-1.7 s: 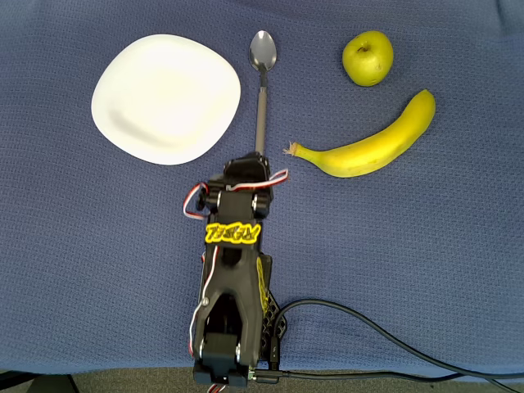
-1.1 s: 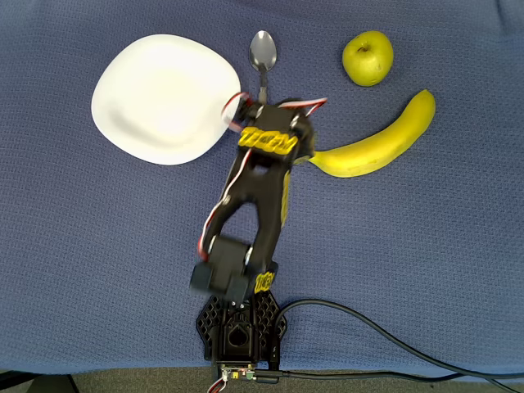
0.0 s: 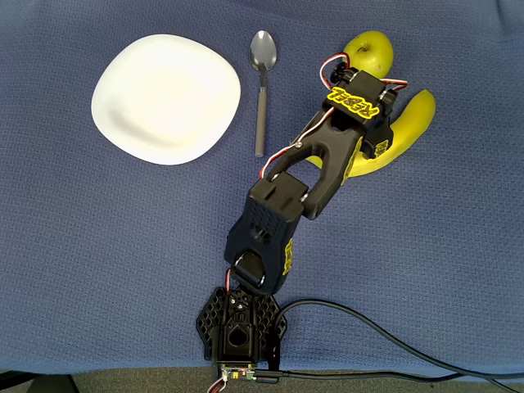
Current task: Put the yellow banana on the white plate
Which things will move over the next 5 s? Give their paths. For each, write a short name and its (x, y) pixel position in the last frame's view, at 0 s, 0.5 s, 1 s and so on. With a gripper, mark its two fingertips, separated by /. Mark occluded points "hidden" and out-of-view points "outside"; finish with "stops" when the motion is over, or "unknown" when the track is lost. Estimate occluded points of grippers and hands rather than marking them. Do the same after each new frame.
yellow banana: (377, 147) (377, 147) (377, 147) (377, 147) (377, 147) (377, 147) (378, 148) (377, 150) (364, 153) (342, 146) (300, 144)
black robot gripper: (354, 134)/(363, 141) (349, 126)/(367, 145) (354, 126)/(378, 163) (360, 128)/(386, 173) (361, 126)/(388, 170) (362, 127)/(387, 170) (364, 134)/(384, 170) (365, 142)/(380, 169) (354, 143)/(368, 171) (333, 136)/(349, 162) (291, 133)/(310, 156)

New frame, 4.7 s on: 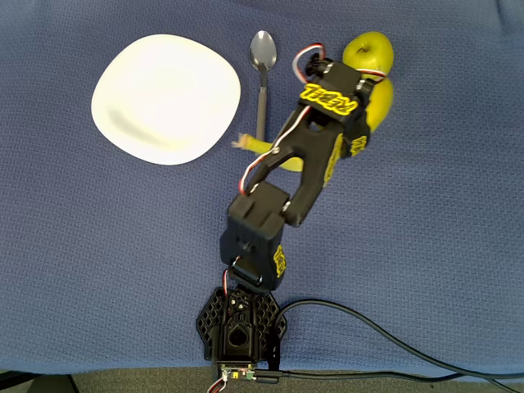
yellow banana: (335, 143) (283, 144) (231, 145) (212, 135) (203, 122) (201, 108) (200, 99) (196, 98) (189, 101) (188, 105) (188, 106)
black robot gripper: (327, 133)/(343, 160) (273, 133)/(294, 155) (219, 132)/(245, 150) (198, 124)/(226, 138) (189, 114)/(217, 125) (187, 101)/(215, 111) (186, 92)/(214, 101) (182, 92)/(210, 100) (175, 95)/(203, 103) (166, 93)/(204, 99) (160, 89)/(211, 95)

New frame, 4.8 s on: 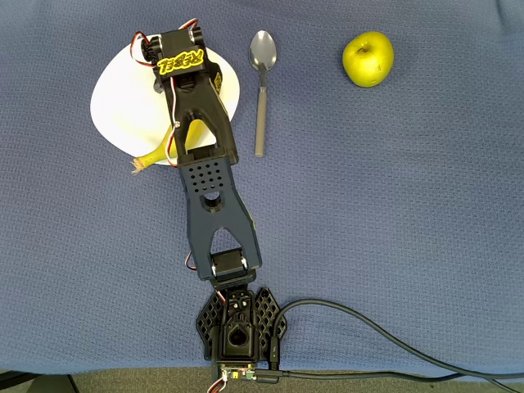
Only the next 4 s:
black robot gripper: (159, 92)/(206, 97) (161, 85)/(216, 93) (166, 78)/(228, 89) (184, 76)/(245, 90) (214, 101)/(252, 107) (240, 107)/(254, 108) (253, 155)/(260, 156) (253, 175)/(259, 176) (253, 179)/(259, 180)

